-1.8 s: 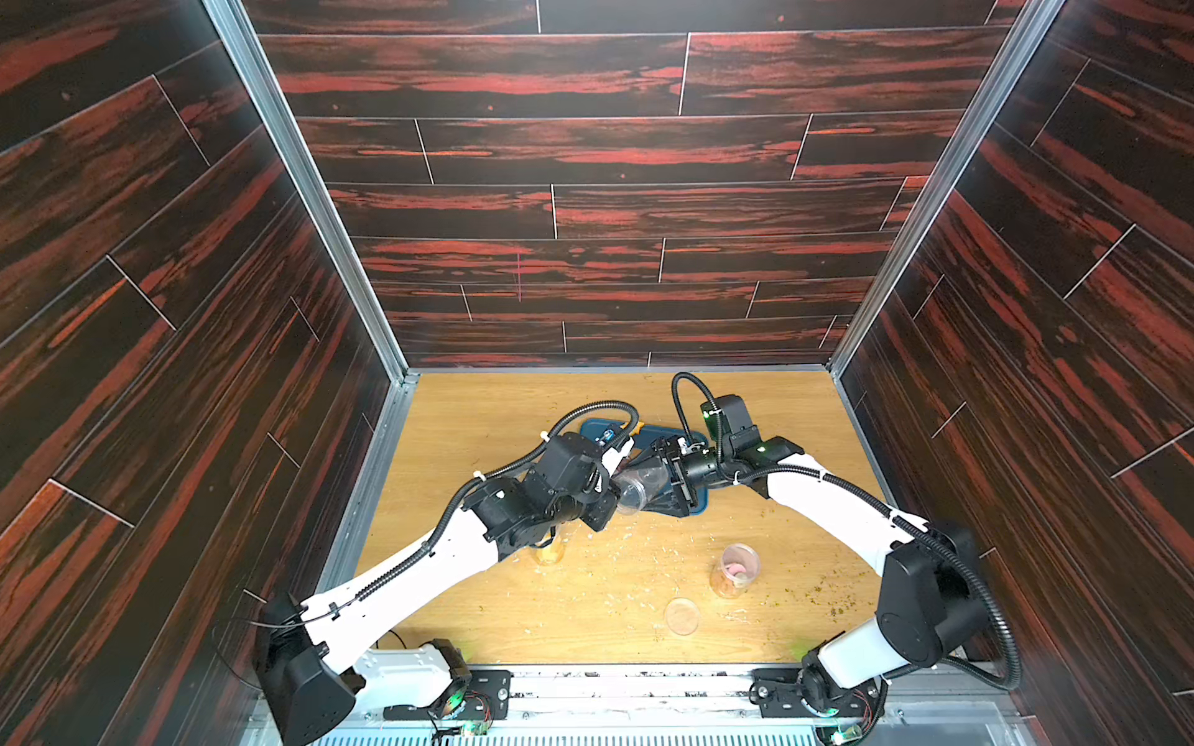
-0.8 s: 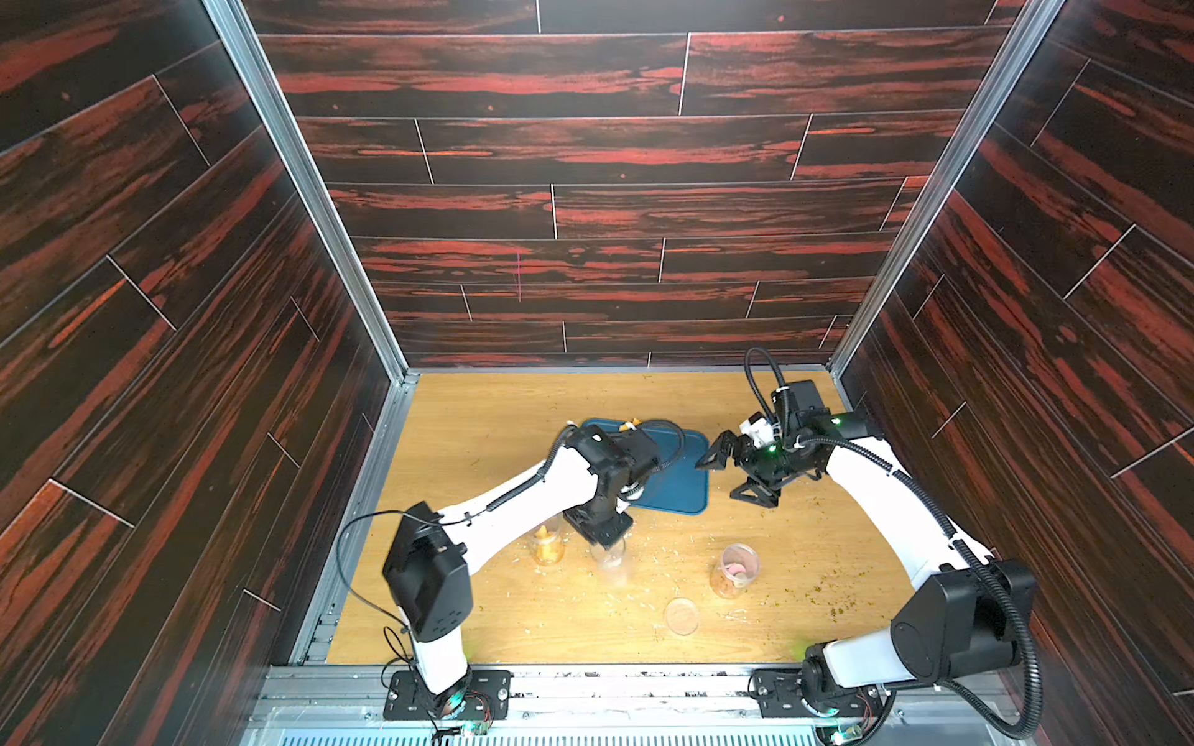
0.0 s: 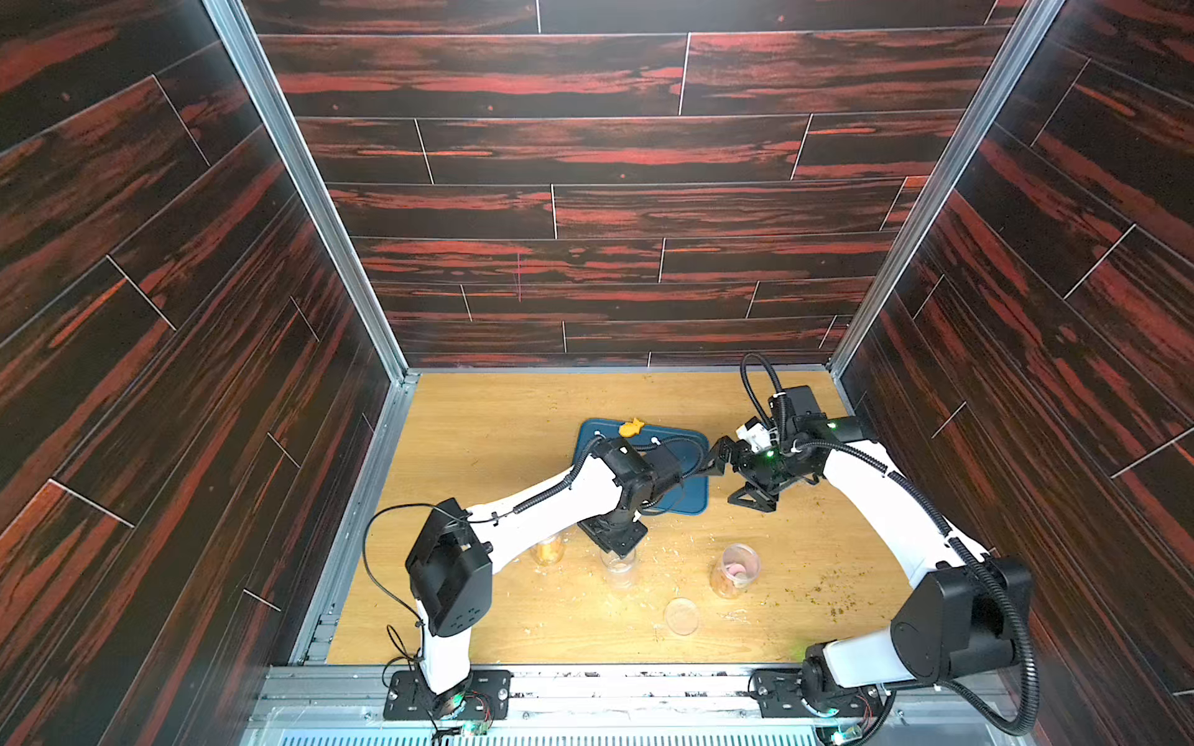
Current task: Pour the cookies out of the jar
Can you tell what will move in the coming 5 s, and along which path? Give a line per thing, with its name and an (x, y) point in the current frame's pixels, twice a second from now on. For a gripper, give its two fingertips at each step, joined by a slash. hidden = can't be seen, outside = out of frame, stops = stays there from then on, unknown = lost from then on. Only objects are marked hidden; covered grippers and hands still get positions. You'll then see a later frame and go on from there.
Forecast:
clear plastic cookie jar: (735, 569) (735, 569) (735, 569) (735, 569) (735, 569) (735, 569) (735, 569) (735, 569) (735, 570) (731, 566) (722, 543)
clear round jar lid: (741, 559) (741, 559) (741, 559) (741, 559) (741, 559) (741, 559) (741, 559) (741, 560) (744, 561) (742, 556) (736, 534)
orange pretzel-shaped cookie: (728, 582) (728, 582) (728, 582) (728, 582) (728, 582) (728, 582) (728, 582) (728, 582) (727, 581) (719, 575) (709, 549)
round pink cookie: (735, 571) (735, 571) (735, 571) (735, 571) (735, 571) (735, 571) (735, 571) (735, 571) (735, 570) (731, 566) (720, 543)
robot's left gripper: (604, 545)/(606, 547) (607, 546)/(613, 552) (606, 542)/(622, 555) (606, 523)/(629, 541) (571, 470)/(623, 495) (571, 464)/(624, 481) (566, 463)/(619, 479) (557, 465)/(610, 479) (557, 469)/(610, 482) (554, 470)/(607, 481) (573, 477)/(623, 497)
robot's right gripper: (696, 473)/(730, 499) (696, 472)/(730, 498) (696, 472)/(730, 498) (704, 477)/(741, 498) (730, 500)/(775, 518) (725, 550)/(772, 567) (720, 553)/(762, 561) (720, 557)/(761, 562) (724, 558)/(761, 561) (722, 549)/(756, 553) (715, 529)/(748, 534)

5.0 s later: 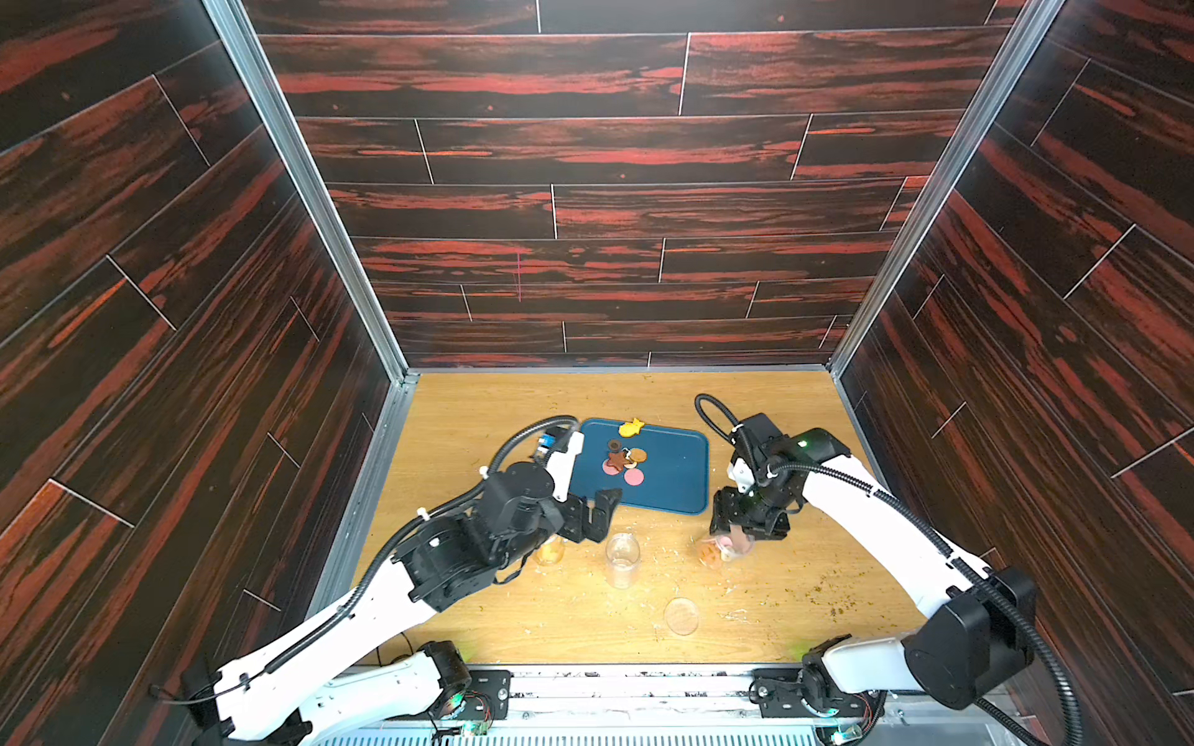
clear plastic cookie jar: (724, 546) (696, 500) (670, 460) (660, 471) (653, 478) (649, 481) (645, 483) (640, 484) (635, 487) stops
clear round jar lid: (737, 537) (718, 492) (700, 454) (690, 464) (682, 470) (677, 474) (674, 474) (667, 474) (663, 478) stops
orange pretzel-shaped cookie: (711, 552) (680, 504) (651, 465) (638, 480) (630, 489) (626, 493) (623, 494) (618, 495) (613, 498) stops
round pink cookie: (722, 546) (692, 501) (664, 462) (651, 474) (643, 481) (639, 485) (636, 487) (631, 487) (626, 490) stops
robot's left gripper: (570, 476)/(621, 494) (607, 487)/(643, 532) (611, 460)/(644, 505) (625, 452)/(651, 498) (629, 464)/(644, 503) (631, 469)/(643, 505) (627, 474)/(640, 509) (621, 472)/(635, 506) (615, 474)/(629, 508) stops
robot's right gripper: (716, 531)/(749, 535) (697, 474)/(724, 486) (681, 438)/(701, 455) (669, 450)/(687, 467) (652, 460)/(670, 478) (653, 463)/(672, 481) (650, 460)/(673, 482) (646, 464)/(669, 487) (642, 465)/(659, 484) (640, 476)/(656, 493) (644, 480)/(657, 490)

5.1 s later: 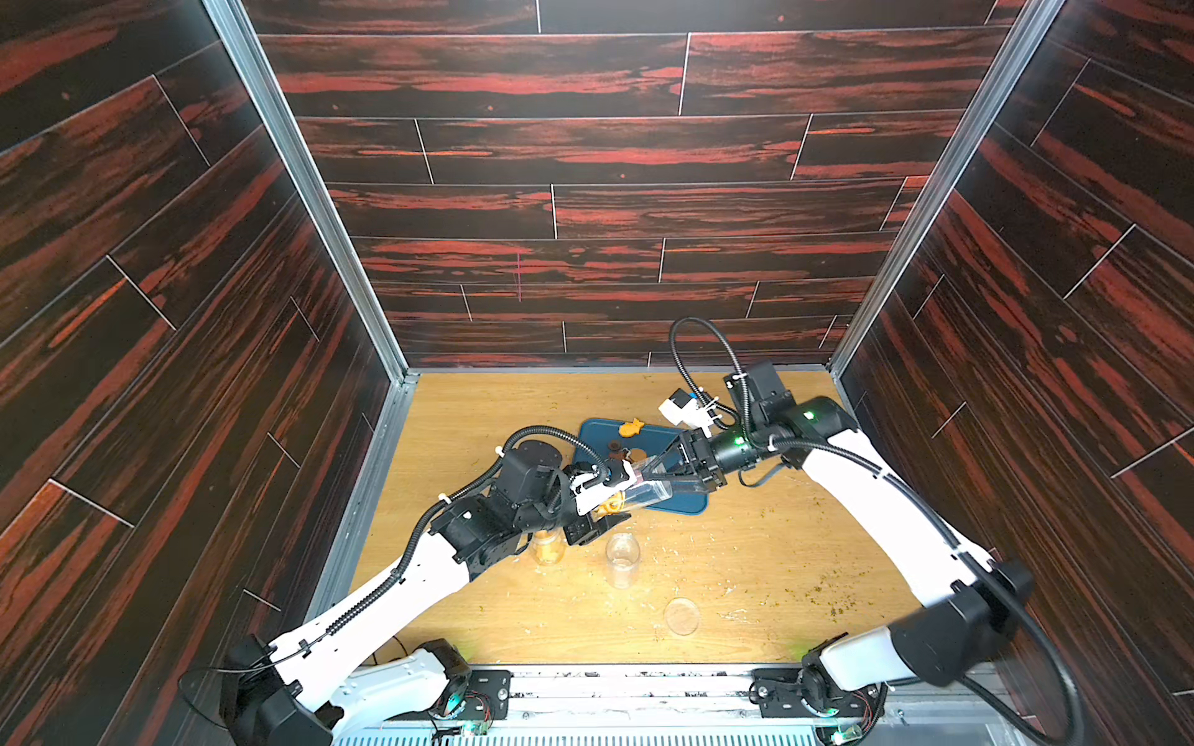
clear plastic cookie jar: (632, 494) (630, 484) (629, 478) (629, 475) (628, 475) (625, 476) stops
clear round jar lid: (660, 487) (655, 473) (652, 468) (651, 465) (650, 463) (647, 464) stops
round pink cookie: (623, 496) (622, 487) (621, 482) (621, 479) (620, 477) (618, 477) stops
robot's right gripper: (646, 481)/(658, 488) (653, 482)/(661, 465) (656, 482)/(667, 449) (686, 408)/(697, 421) (656, 455)/(675, 476) (639, 453)/(659, 471) (639, 459)/(657, 475) (638, 460)/(654, 472) (639, 467)/(650, 466) (643, 475)/(649, 457) (640, 477)/(644, 452)

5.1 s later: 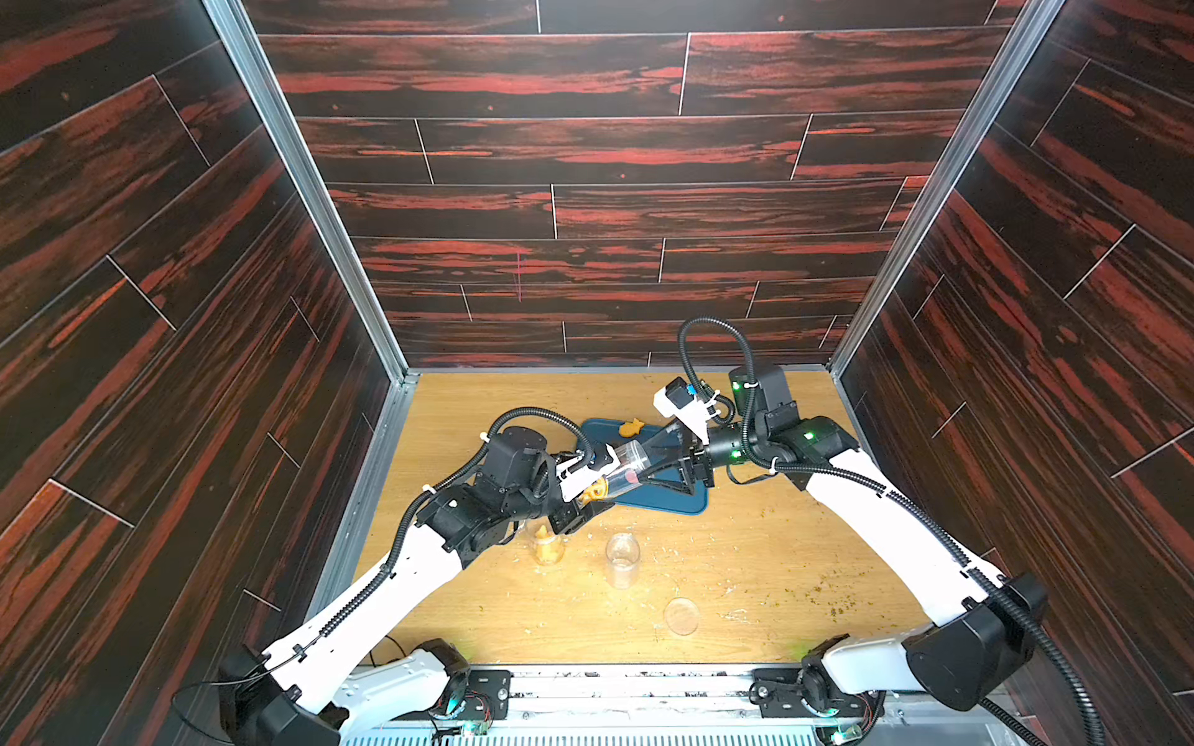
clear round jar lid: (640, 463) (640, 464) (640, 463) (641, 463) (643, 463) (644, 464) (644, 466) (645, 466) (647, 466) (652, 469) (664, 462)
robot's right gripper: (639, 478)/(644, 448) (649, 468)/(661, 425) (694, 356)/(717, 367) (666, 426)/(692, 452) (646, 450)/(674, 476) (630, 449)/(653, 471) (628, 452)/(651, 473) (629, 458)/(649, 477) (634, 470)/(649, 477) (648, 480)/(656, 469) (652, 490)/(655, 464)

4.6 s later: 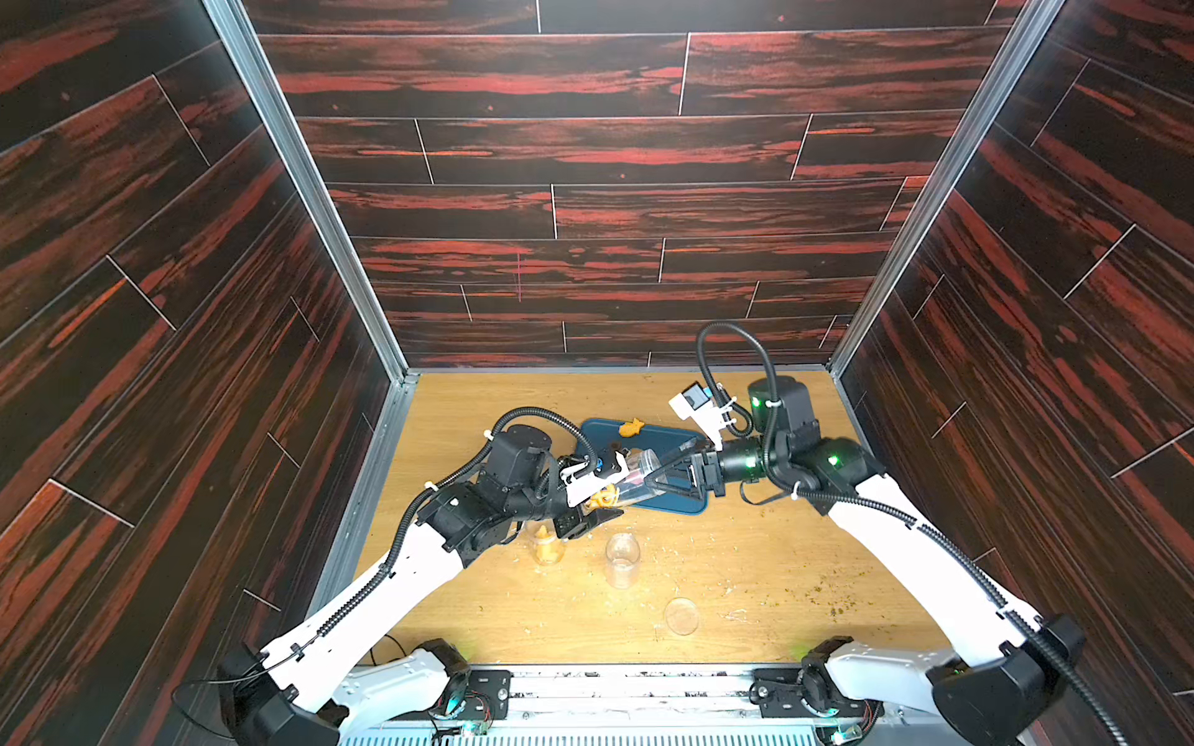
clear plastic cookie jar: (627, 481) (624, 480) (620, 478) (613, 471) (605, 470) (601, 473) (598, 474) (591, 468) (598, 466) (607, 464) (612, 464)
clear round jar lid: (653, 470) (666, 460) (680, 453) (696, 461) (743, 543) (743, 571) stops
orange pretzel-shaped cookie: (603, 496) (601, 494) (598, 491) (594, 486) (588, 487) (582, 489) (581, 489) (581, 484) (612, 480) (635, 493) (640, 496)
round pink cookie: (619, 485) (616, 484) (613, 482) (607, 475) (600, 474) (595, 476) (593, 478) (586, 472) hidden hidden (621, 470)
robot's left gripper: (607, 476)/(619, 511) (609, 479)/(620, 514) (602, 478)/(615, 511) (593, 469)/(609, 501) (586, 467)/(603, 499) (578, 469)/(596, 501) (575, 472)/(593, 503) (562, 463)/(581, 492) (570, 452)/(582, 480) (579, 456)/(588, 484) (587, 454)/(594, 482)
robot's right gripper: (648, 482)/(655, 468) (652, 491)/(655, 463) (670, 471)/(675, 441) (683, 466)/(699, 454) (724, 544)/(753, 552) (727, 562)/(767, 577) (727, 495)/(768, 510) (717, 420)/(755, 435) (711, 418)/(749, 429) (715, 429)/(753, 439) (712, 436)/(749, 447)

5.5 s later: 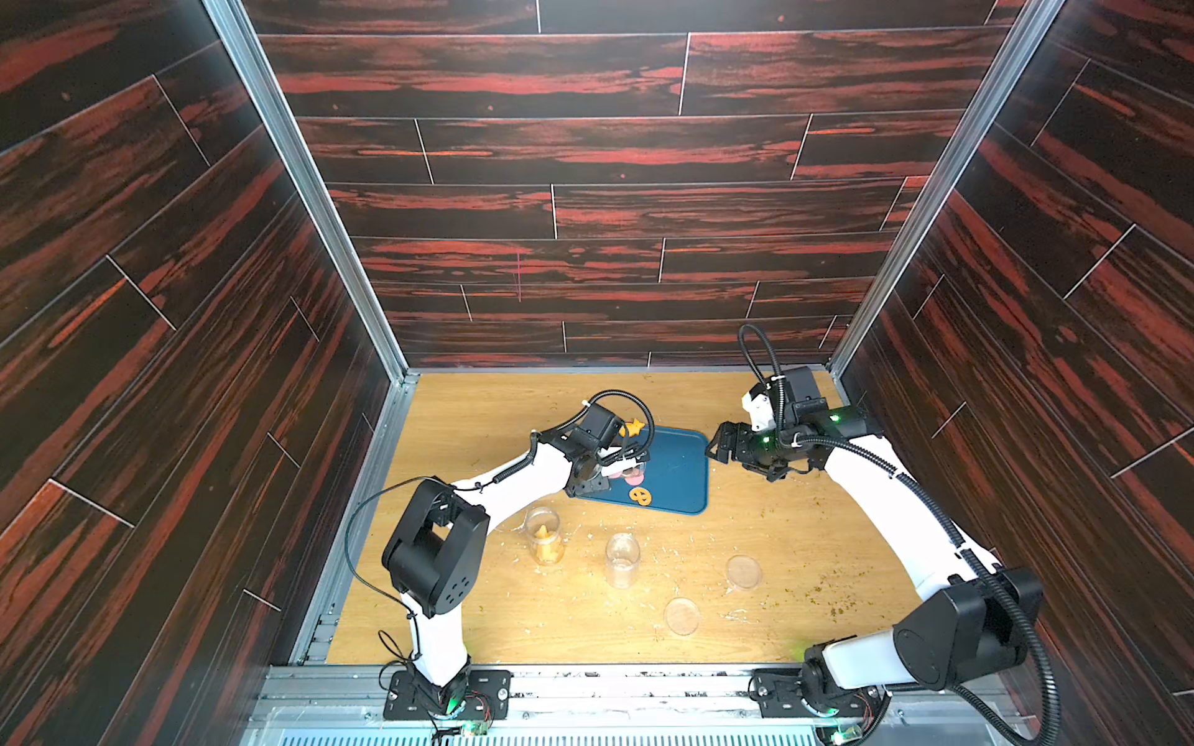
round pink cookie: (634, 476) (666, 489) stops
round pink cookie: (631, 468) (642, 477) (642, 477) (643, 479) (644, 481) (645, 479) (645, 477) (645, 476) (645, 477) (644, 477) (647, 488)
robot's right gripper: (709, 450)/(746, 461) (713, 451)/(750, 462) (713, 451)/(750, 463) (713, 453)/(750, 465) (714, 452)/(750, 464) (713, 454)/(750, 466) (714, 454)/(750, 466) (709, 464)/(738, 461) (700, 504)/(726, 482) (690, 512)/(715, 501) (688, 512)/(712, 502)

